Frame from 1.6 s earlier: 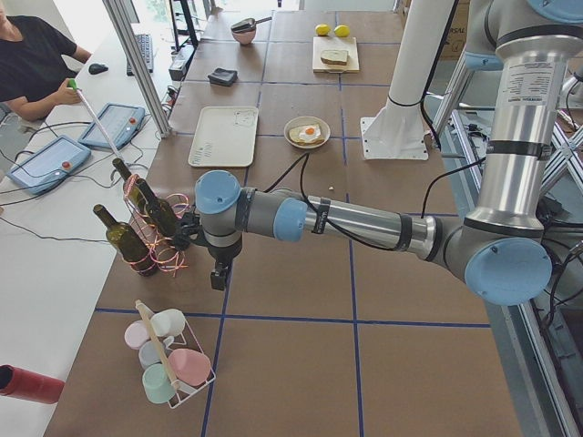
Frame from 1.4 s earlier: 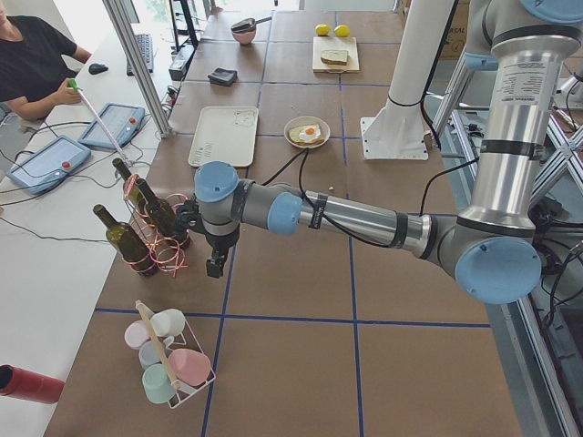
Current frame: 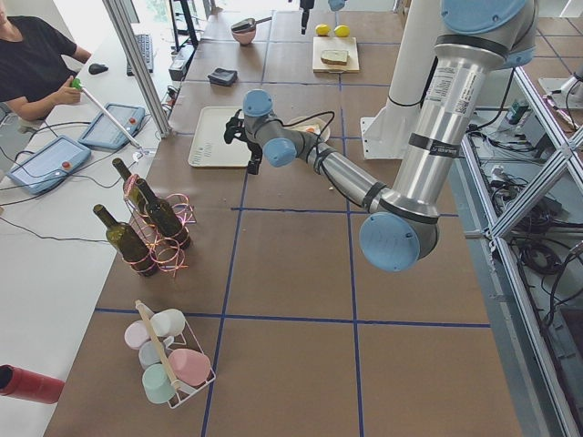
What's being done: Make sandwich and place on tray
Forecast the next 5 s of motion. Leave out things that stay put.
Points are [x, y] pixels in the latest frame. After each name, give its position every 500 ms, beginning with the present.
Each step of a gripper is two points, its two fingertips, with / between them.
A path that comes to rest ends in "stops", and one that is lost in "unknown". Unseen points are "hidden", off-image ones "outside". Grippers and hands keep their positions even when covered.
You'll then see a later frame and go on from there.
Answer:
plain bread slice: [334, 57] [334, 57] [334, 57] [334, 57] [334, 57] [334, 58] [333, 58] [322, 69] [311, 80] [300, 92] [309, 117]
robot's left gripper: [256, 172]/[264, 151] [267, 159]/[272, 138] [268, 156]/[272, 136] [268, 156]/[272, 135] [268, 157]/[272, 136] [268, 158]/[272, 137] [267, 159]/[271, 138] stops
robot's right gripper: [306, 37]/[308, 33] [328, 45]/[329, 39] [336, 53]/[337, 47] [339, 56]/[340, 50] [340, 57]/[340, 53] [340, 57]/[340, 55] [338, 57]/[338, 56] [329, 53]/[329, 53] [309, 60]/[309, 60] [305, 91]/[305, 91] [312, 116]/[312, 116]

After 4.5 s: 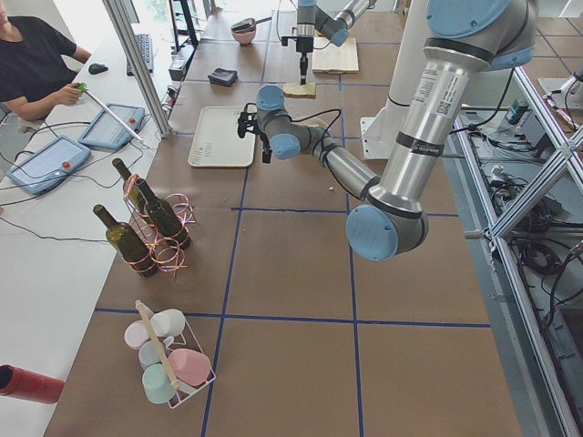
plain bread slice: [300, 90] [309, 116] [308, 123] [306, 127] [305, 129] [305, 129] [305, 129] [305, 127] [299, 125] [270, 124] [241, 123]
round plate with egg toast: [307, 132] [307, 132] [307, 132] [307, 132] [307, 132] [307, 132] [307, 132] [307, 130] [301, 127] [272, 127] [244, 127]
robot's left gripper: [267, 161]/[271, 141] [268, 163]/[271, 142] [268, 163]/[271, 142] [277, 161]/[280, 141] [301, 154]/[302, 139] [311, 153]/[311, 144] [311, 152]/[312, 146] [310, 148]/[311, 147] [307, 136]/[307, 135] [288, 131]/[288, 130] [259, 131]/[259, 131]
robot's right gripper: [305, 88]/[305, 88] [312, 115]/[312, 114] [311, 123]/[311, 122] [302, 115]/[303, 111] [284, 91]/[287, 85] [280, 80]/[283, 73] [278, 77]/[282, 71] [279, 75]/[282, 69] [279, 71]/[282, 65] [285, 56]/[286, 49] [285, 35]/[283, 27]

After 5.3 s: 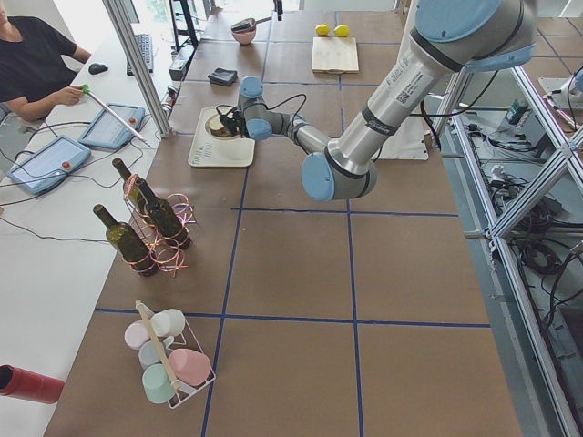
plain bread slice: [222, 123] [215, 128] [213, 129] [212, 129] hidden hidden hidden [212, 129] stops
robot's left gripper: [244, 137]/[243, 136] [235, 140]/[235, 140] [241, 145]/[236, 138] [243, 158]/[237, 138] [225, 167]/[228, 147] [200, 207]/[215, 189] [204, 243]/[224, 222] [218, 281]/[235, 255] [237, 310]/[248, 280] [245, 319]/[254, 287] [245, 320]/[254, 287]
robot's right gripper: [283, 23]/[280, 14] [282, 19]/[279, 11] [281, 18]/[279, 9] [281, 16]/[278, 7] [283, 14]/[281, 5] [284, 12]/[283, 4] [285, 12]/[285, 5] [286, 11]/[286, 5] [288, 10]/[289, 5] stops

